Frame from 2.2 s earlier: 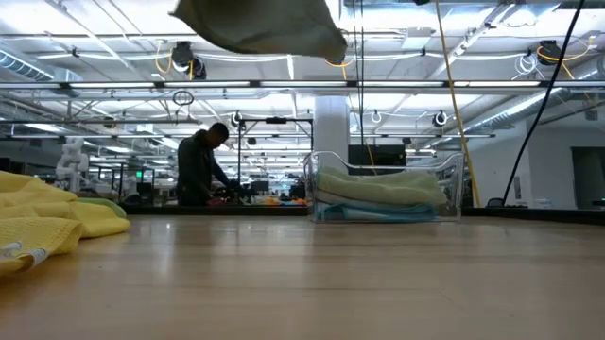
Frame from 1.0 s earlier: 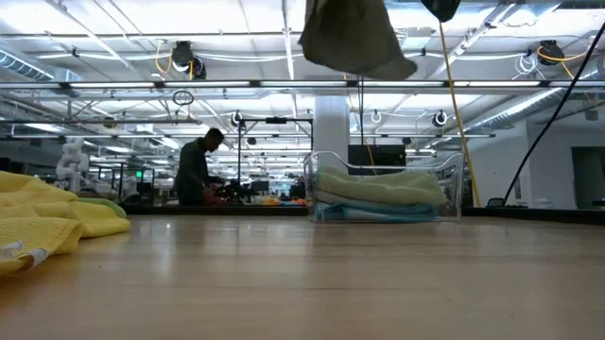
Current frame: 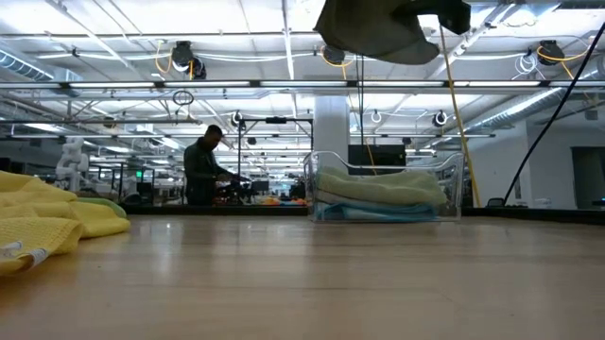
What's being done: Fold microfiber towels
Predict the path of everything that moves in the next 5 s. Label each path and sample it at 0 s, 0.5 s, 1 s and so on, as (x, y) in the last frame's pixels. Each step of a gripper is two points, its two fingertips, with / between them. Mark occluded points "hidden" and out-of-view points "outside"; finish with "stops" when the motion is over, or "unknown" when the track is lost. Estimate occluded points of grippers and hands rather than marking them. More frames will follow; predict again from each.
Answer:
gray microfiber towel: (373, 24) (369, 21) (365, 24) (365, 27) (389, 40) (474, 84) (527, 122) (463, 109) (399, 95) (361, 93) (340, 98)
robot's right gripper: outside/(393, 12) outside outside/(365, 8) outside outside outside outside outside outside outside outside

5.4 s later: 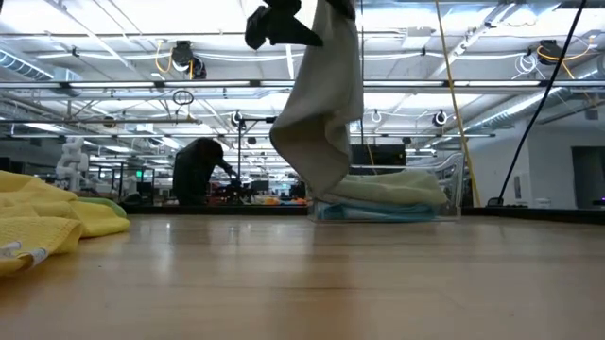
gray microfiber towel: (323, 102) (331, 92) (297, 103) (248, 125) (202, 147) (170, 156) (175, 156) (234, 144) (304, 122) stops
robot's left gripper: (326, 37)/(358, 10) (312, 8)/(313, 6) outside outside outside outside outside (259, 14)/(260, 13) outside stops
robot's right gripper: outside outside outside outside outside/(355, 0) outside/(287, 45) (305, 24)/(299, 83) (403, 48)/(406, 112) outside/(369, 56) (400, 87)/(407, 142) (364, 173)/(371, 218)

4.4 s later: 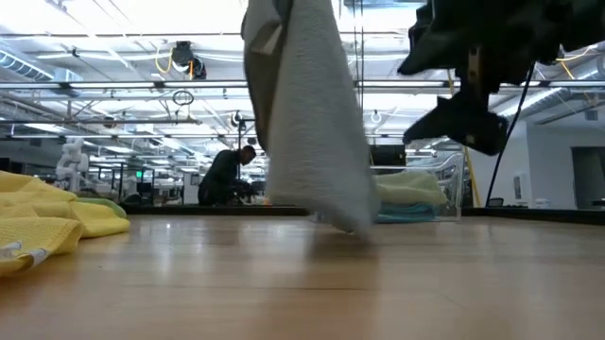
gray microfiber towel: (310, 118) (309, 120) (305, 121) (303, 126) (379, 169) (422, 198) (423, 201) (419, 201) (416, 201) (411, 200) (397, 179)
robot's left gripper: outside outside outside outside outside (286, 33)/(296, 1) (382, 161)/(400, 150) (385, 205)/(398, 204) (397, 223)/(404, 225) (403, 190)/(403, 190) (395, 92)/(396, 91)
robot's right gripper: (401, 78)/(410, 133) (362, 139)/(366, 189) (344, 176)/(350, 210) (342, 82)/(342, 83) (465, 70)/(465, 70) (542, 132)/(542, 132) (532, 145)/(532, 145) (527, 140)/(527, 140) (518, 137)/(518, 137) (519, 138)/(519, 138) (514, 106)/(514, 106)

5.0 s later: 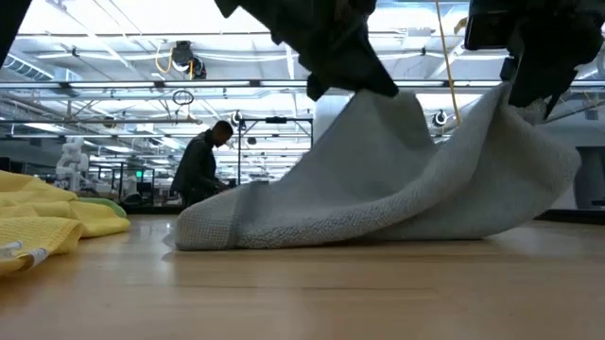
gray microfiber towel: (397, 179) (392, 168) (395, 178) (397, 187) (400, 189) (402, 191) (414, 118) (405, 72) (387, 153) (377, 181) (371, 189)
robot's left gripper: (395, 92)/(396, 91) (386, 65)/(386, 64) (322, 107)/(323, 106) (315, 116)/(316, 115) (319, 122)/(320, 121) (314, 126)/(315, 126) outside outside (261, 57)/(261, 56) (253, 95)/(253, 95) (248, 110)/(248, 110)
robot's right gripper: (514, 106)/(514, 106) (512, 111)/(512, 111) outside/(578, 141) outside outside outside outside outside (519, 40)/(519, 40) (512, 121)/(512, 121) (507, 144)/(507, 144)

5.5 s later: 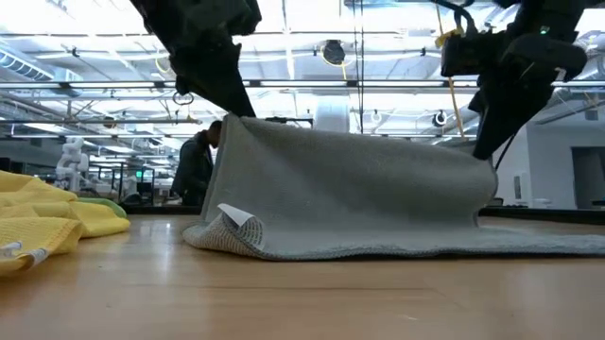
gray microfiber towel: (364, 196) (361, 198) (361, 198) (361, 201) (363, 208) (364, 213) (369, 217) (373, 219) stops
robot's left gripper: (254, 120)/(254, 120) (257, 126)/(257, 125) (243, 125)/(243, 125) (229, 131)/(229, 130) (225, 144)/(225, 144) (243, 157)/(244, 156) (215, 127)/(224, 106) (256, 189)/(264, 175) (186, 237)/(186, 236) (223, 144)/(225, 139) (139, 247)/(138, 245)
robot's right gripper: (479, 155)/(479, 155) (471, 158)/(471, 158) (482, 154)/(482, 154) (496, 156)/(496, 156) (500, 167)/(500, 167) (472, 174)/(472, 174) (462, 175)/(462, 175) (459, 173)/(459, 173) (455, 172)/(455, 172) stops

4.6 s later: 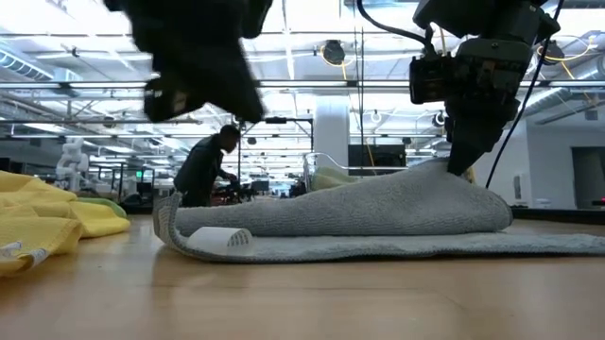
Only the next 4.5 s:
gray microfiber towel: (373, 221) (373, 221) (373, 221) (377, 219) (376, 220) (369, 233) (369, 235) (368, 236) (364, 236) (350, 235)
robot's left gripper: (254, 125)/(255, 123) (119, 237)/(119, 236) (201, 161)/(204, 158) (191, 205)/(195, 199) (211, 192)/(213, 189) (218, 161)/(220, 157) (191, 207)/(197, 195) (151, 210)/(131, 212) (161, 238)/(147, 242) (153, 190)/(152, 190)
robot's right gripper: (453, 171)/(453, 171) (453, 171)/(453, 171) (459, 170)/(459, 170) (497, 165)/(497, 165) (533, 159)/(532, 160) (581, 141)/(556, 158) (542, 146)/(525, 163) (565, 164)/(552, 184) (569, 157)/(557, 179) (569, 157)/(557, 179)

